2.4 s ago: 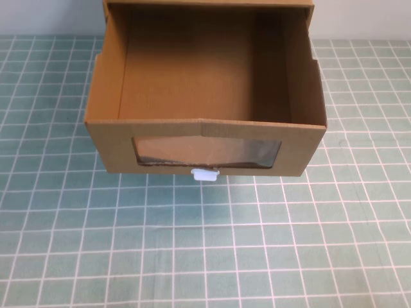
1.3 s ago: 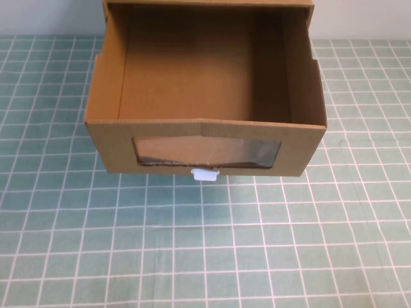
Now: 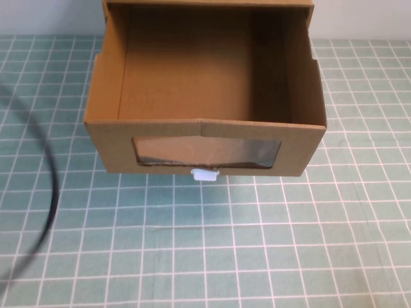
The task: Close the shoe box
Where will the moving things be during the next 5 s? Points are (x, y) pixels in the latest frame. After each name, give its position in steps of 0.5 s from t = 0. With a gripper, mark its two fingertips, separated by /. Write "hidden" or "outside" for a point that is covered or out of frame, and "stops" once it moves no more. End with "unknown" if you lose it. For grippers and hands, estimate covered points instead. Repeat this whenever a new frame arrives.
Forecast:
brown cardboard shoe box drawer: (205, 91) (205, 91) (205, 91) (206, 92) (206, 92) (206, 92) (206, 92) (206, 82) (207, 67) (208, 55) (208, 49)
right gripper: outside outside outside outside (403, 267)/(405, 253) (349, 213)/(347, 201) (251, 185)/(249, 172) (205, 145)/(204, 133) (202, 96)/(202, 85) (201, 54)/(201, 44) (206, 44)/(206, 33)

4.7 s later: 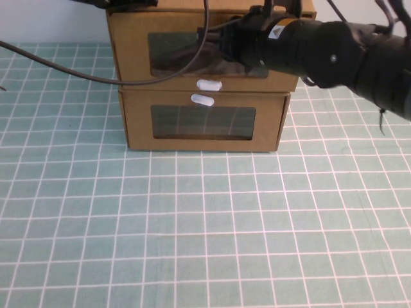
left gripper: (157, 5)/(155, 1) (155, 3)/(154, 0) outside outside outside (2, 256)/(1, 251) (4, 258)/(2, 249) (5, 258)/(2, 249) (6, 258)/(3, 249) (6, 259)/(4, 250) outside
right gripper: (198, 39)/(198, 31) (211, 47)/(211, 34) (293, 37)/(292, 25) outside outside (395, 290)/(400, 280) (391, 304)/(396, 296) outside outside outside outside

